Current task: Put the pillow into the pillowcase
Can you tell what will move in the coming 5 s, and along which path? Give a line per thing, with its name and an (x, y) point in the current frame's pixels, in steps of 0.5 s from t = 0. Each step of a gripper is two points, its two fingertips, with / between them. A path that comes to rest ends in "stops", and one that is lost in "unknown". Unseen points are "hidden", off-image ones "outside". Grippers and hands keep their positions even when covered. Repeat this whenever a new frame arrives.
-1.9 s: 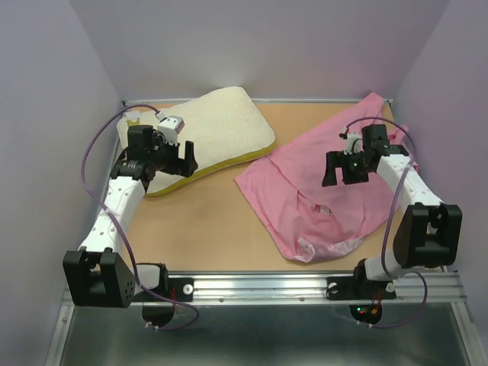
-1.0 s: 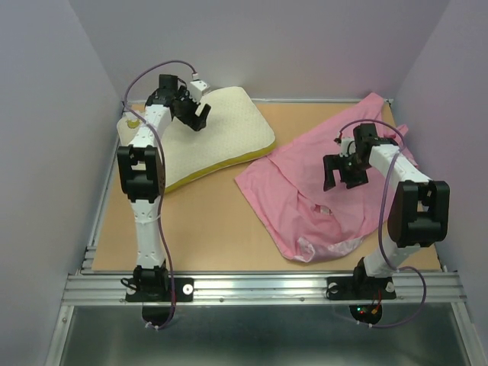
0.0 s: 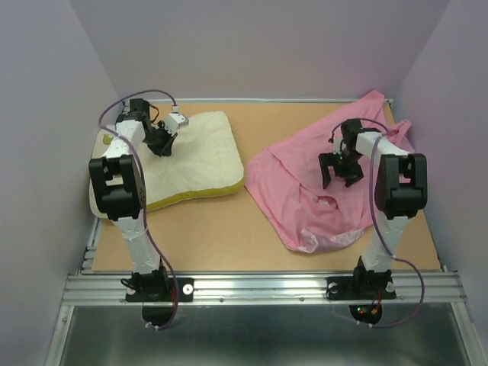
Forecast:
cream pillow with yellow edge: (167, 165) (164, 184) stops
pink pillowcase: (328, 175) (328, 167) (328, 164) stops
robot's left gripper: (172, 154)/(172, 154) (169, 161)/(178, 177) (208, 176)/(207, 198) (209, 192)/(209, 194) (209, 192)/(209, 194) (209, 192)/(208, 194) (209, 192)/(208, 194) (209, 192)/(208, 194) (209, 192)/(209, 194) (209, 192)/(209, 194) (207, 187)/(207, 189)
robot's right gripper: (324, 187)/(345, 186) (316, 176)/(337, 172) (308, 171)/(328, 166) (302, 180)/(318, 170) (314, 185)/(327, 174) (314, 183)/(327, 173) (311, 181)/(326, 170) (322, 176)/(334, 166) (317, 184)/(328, 174) (315, 173)/(324, 166) (319, 163)/(319, 163)

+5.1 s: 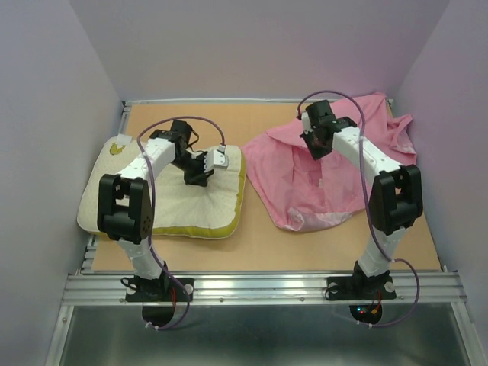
cream pillow with yellow edge: (163, 188) (200, 184) (233, 184) (240, 176) (248, 168) (244, 164) (246, 166) (246, 166) (249, 174) (253, 181) (257, 189)
pink pillowcase: (329, 162) (334, 160) (338, 158) (341, 157) (344, 157) (342, 154) (341, 157) (341, 157) (340, 165) (340, 173) (340, 181)
robot's left gripper: (207, 183)/(207, 185) (242, 183)/(242, 185) (274, 184)/(274, 185) (293, 166)/(293, 167) (284, 138)/(285, 139) (276, 143)/(277, 143) (262, 151)/(276, 151) (269, 175)/(275, 196) (272, 184)/(272, 184) (291, 205)/(291, 205) (281, 211)/(281, 211)
robot's right gripper: (320, 156)/(320, 156) (319, 149)/(319, 149) (319, 146)/(319, 146) (313, 160)/(313, 160) (312, 158)/(312, 158) (303, 163)/(303, 163) (296, 160)/(296, 160) (297, 159)/(297, 159) (293, 160)/(293, 160) (286, 156)/(286, 156) (288, 179)/(288, 179)

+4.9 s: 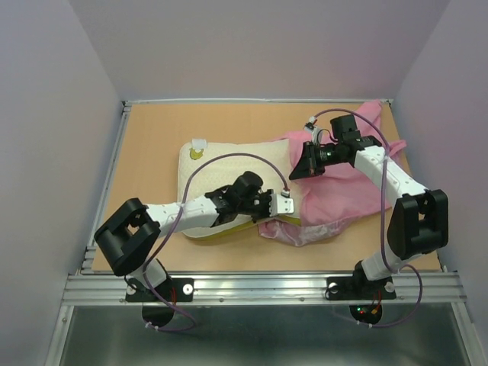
cream pillow with yellow edge: (256, 187) (262, 198) (258, 197) (258, 197) (259, 197) (260, 197) (262, 198) (267, 191) (261, 186) (247, 185) (244, 185)
pink pillowcase: (340, 179) (342, 188) (342, 190) (342, 190) (343, 190) (343, 190) (345, 191) (343, 179) (333, 164) (315, 157) (309, 151)
robot's left gripper: (277, 212)/(277, 212) (284, 221)/(282, 231) (262, 182)/(264, 201) (240, 154)/(249, 171) (246, 148)/(252, 163) (253, 162)/(253, 162) (262, 159)/(262, 159) (266, 156)/(266, 156) (253, 142)/(253, 142) (210, 150)/(226, 155) (250, 193)/(256, 219)
robot's right gripper: (289, 178)/(289, 178) (287, 180)/(297, 179) (290, 135)/(305, 131) (290, 153)/(304, 151) (293, 153)/(294, 152) (289, 151)/(289, 151) (285, 148)/(286, 148) (275, 144)/(275, 144) (247, 130)/(247, 130) (252, 135)/(266, 137) (301, 177)/(320, 178)

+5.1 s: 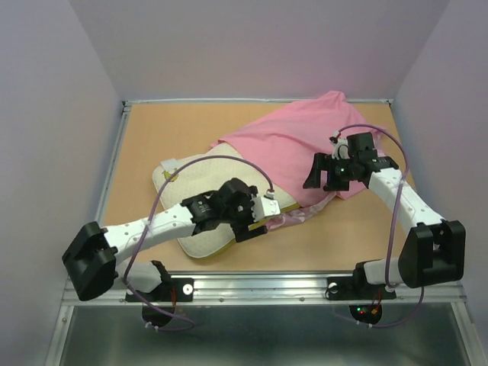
cream pillow with yellow edge: (244, 185) (247, 173) (254, 161) (260, 156) (264, 154) (260, 161) (258, 165) (258, 165) (258, 164) (258, 163) (255, 169)
pink pillowcase: (308, 149) (309, 143) (310, 139) (318, 138) (323, 140) (320, 145) (318, 148) (318, 148) (318, 148) (317, 147) (311, 152)
robot's left gripper: (249, 206)/(255, 232) (261, 205)/(261, 205) (272, 189)/(272, 189) (276, 167)/(276, 167) (283, 178)/(283, 178) (273, 190)/(273, 190) (273, 191)/(273, 191) (257, 167)/(269, 177) (226, 186)/(230, 188) (230, 185)/(233, 186) (235, 182)/(237, 182)
robot's right gripper: (303, 186)/(322, 188) (304, 196)/(322, 201) (299, 192)/(316, 201) (293, 185)/(293, 185) (289, 200)/(289, 200) (294, 170)/(307, 166) (289, 166)/(307, 160) (280, 163)/(297, 157) (272, 155)/(288, 148) (279, 150)/(282, 149) (252, 163)/(252, 163)

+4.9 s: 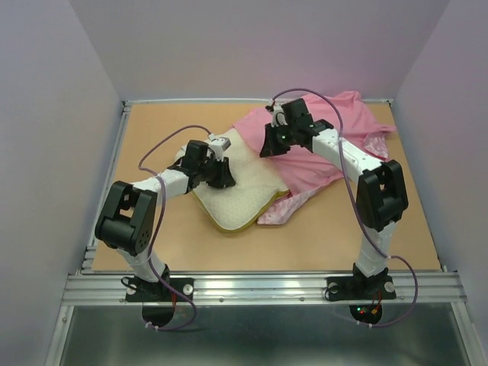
cream pillow with yellow edge: (258, 164) (242, 190) (234, 206) (244, 203) (254, 200) (266, 189) (272, 173) (273, 171) (277, 159) (280, 147) (290, 149)
pink pillowcase: (313, 148) (300, 167) (293, 179) (302, 180) (311, 180) (314, 164) (309, 148) (310, 145) (314, 140) (318, 135) (329, 143)
robot's left gripper: (234, 183)/(236, 183) (241, 183)/(242, 183) (204, 173)/(215, 173) (190, 194)/(196, 198) (225, 156)/(225, 156) (226, 170)/(229, 168) (223, 157)/(240, 174) (268, 216)/(269, 241) (270, 193)/(270, 193) (277, 177)/(277, 177) (298, 143)/(298, 143)
robot's right gripper: (259, 156)/(259, 156) (228, 189)/(228, 189) (252, 189)/(252, 189) (252, 192)/(252, 192) (227, 178)/(227, 178) (248, 149)/(248, 149) (275, 143)/(294, 140) (309, 184)/(328, 191) (308, 204)/(326, 210) (307, 191)/(307, 191) (296, 169)/(296, 169)

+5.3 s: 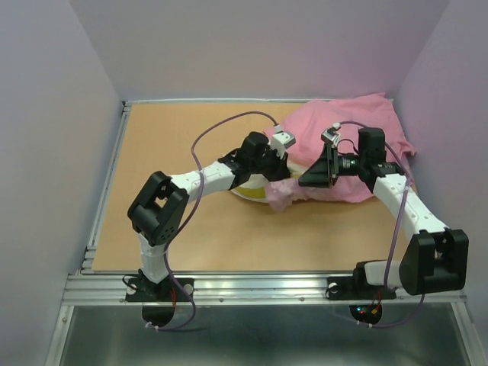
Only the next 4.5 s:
cream pillow with yellow edge: (297, 155) (292, 158) (290, 159) (303, 160) (311, 160) (314, 159) (318, 156) (323, 150) (313, 156) (310, 158)
pink pillowcase: (338, 150) (336, 154) (334, 156) (327, 148) (323, 143) (323, 143) (324, 143) (321, 151) (306, 155) (304, 156)
robot's left gripper: (289, 175)/(289, 175) (261, 177)/(271, 188) (219, 148)/(228, 154) (253, 190)/(260, 199) (226, 144)/(241, 153) (226, 150)/(241, 154) (254, 162)/(266, 164) (265, 159)/(265, 159) (239, 192)/(239, 192) (229, 199)/(229, 199)
robot's right gripper: (298, 179)/(298, 183) (300, 146)/(308, 150) (289, 165)/(304, 163) (294, 156)/(313, 147) (268, 186)/(287, 172) (280, 183)/(280, 183) (289, 168)/(289, 168) (304, 144)/(304, 144) (284, 176)/(285, 176) (275, 176)/(287, 173)

